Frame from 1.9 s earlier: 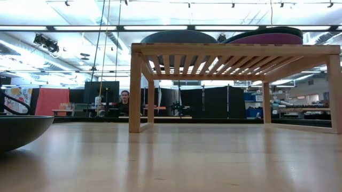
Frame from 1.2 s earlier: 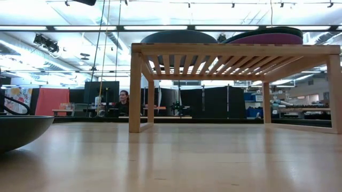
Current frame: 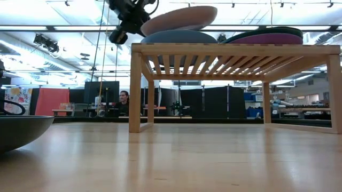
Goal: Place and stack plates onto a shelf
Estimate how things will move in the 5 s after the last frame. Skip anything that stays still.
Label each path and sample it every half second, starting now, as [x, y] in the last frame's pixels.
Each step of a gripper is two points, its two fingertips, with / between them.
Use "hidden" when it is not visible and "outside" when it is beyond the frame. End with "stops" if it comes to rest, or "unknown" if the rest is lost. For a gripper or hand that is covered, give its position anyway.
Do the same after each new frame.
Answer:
peach plate: [179, 22] [176, 27] [176, 30] [176, 34] stops
robot's left gripper: [150, 37]/[151, 37] [147, 41]/[147, 40] [147, 42]/[147, 42] [147, 43]/[148, 42] [145, 45]/[150, 40] [146, 47]/[149, 41] [144, 47]/[146, 43] [123, 3]/outside outside [99, 13]/[92, 3] [100, 10]/outside

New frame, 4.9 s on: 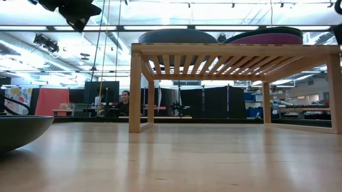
peach plate: hidden hidden hidden hidden hidden hidden [336, 58] [326, 13] hidden hidden [209, 0]

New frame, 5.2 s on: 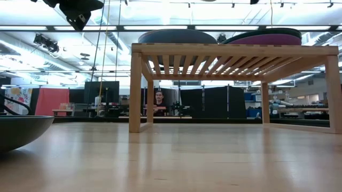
peach plate: [209, 0] hidden [254, 4] [254, 9] [254, 18] [252, 29] [255, 31] [259, 33] stops
robot's right gripper: outside outside [261, 5]/[261, 5] [275, 17]/[275, 17] [272, 25]/[273, 25] [266, 33]/[267, 33] [266, 35]/[266, 36] [266, 35]/[266, 36] [265, 35]/[267, 36] [263, 34]/[269, 38] [262, 34]/[269, 38]

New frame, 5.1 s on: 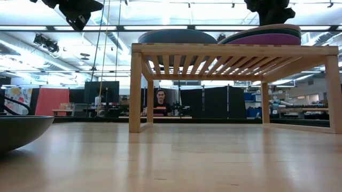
robot's left gripper: [102, 5]/outside [102, 5]/outside [102, 5]/outside [101, 5]/outside [101, 6]/outside [100, 10]/outside stops
robot's right gripper: [262, 34]/[269, 38] [268, 22]/[274, 28] outside/[284, 11] outside outside outside outside/[331, 63] outside/[338, 114] outside outside outside

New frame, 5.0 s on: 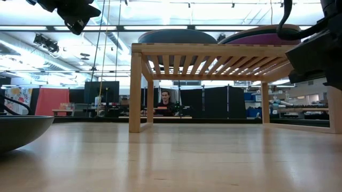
bright pink plate: hidden [329, 102] [273, 83] [185, 64] [130, 52] [125, 54] [115, 50] [110, 57] [91, 51] [77, 40] [63, 25]
robot's left gripper: [99, 11]/[93, 0] [99, 11]/[93, 0] [99, 11]/[93, 0] [99, 12]/outside [87, 24]/[82, 9] [87, 35]/[82, 20] [87, 37]/[83, 23] [84, 42]/[83, 38] [82, 45]/[81, 41] [78, 52]/[78, 51] [72, 52]/[72, 52]
robot's right gripper: outside outside [276, 61]/[276, 61] [224, 55]/[224, 55] [203, 52]/[204, 53] [196, 54]/[197, 55] [189, 51]/[189, 51] [185, 46]/[187, 48] [180, 27]/[187, 36] [180, 9]/[196, 33] outside/[253, 19]

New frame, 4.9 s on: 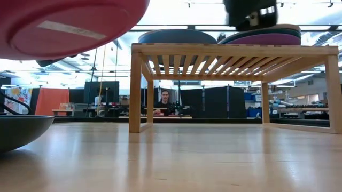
bright pink plate: [63, 25] hidden hidden hidden [174, 5] [175, 17] [176, 32] [176, 35] stops
robot's left gripper: [75, 53]/[75, 53] [60, 21]/[60, 21] outside outside [167, 5]/[167, 5] [162, 48]/[162, 48] [158, 52]/[158, 52] [157, 53]/[158, 51] [157, 55]/[160, 49] [165, 49]/[169, 40] [158, 40]/[162, 31]
robot's right gripper: outside/[233, 21] outside outside [306, 8]/[277, 33] [293, 10]/[267, 36] outside/[265, 27] stops

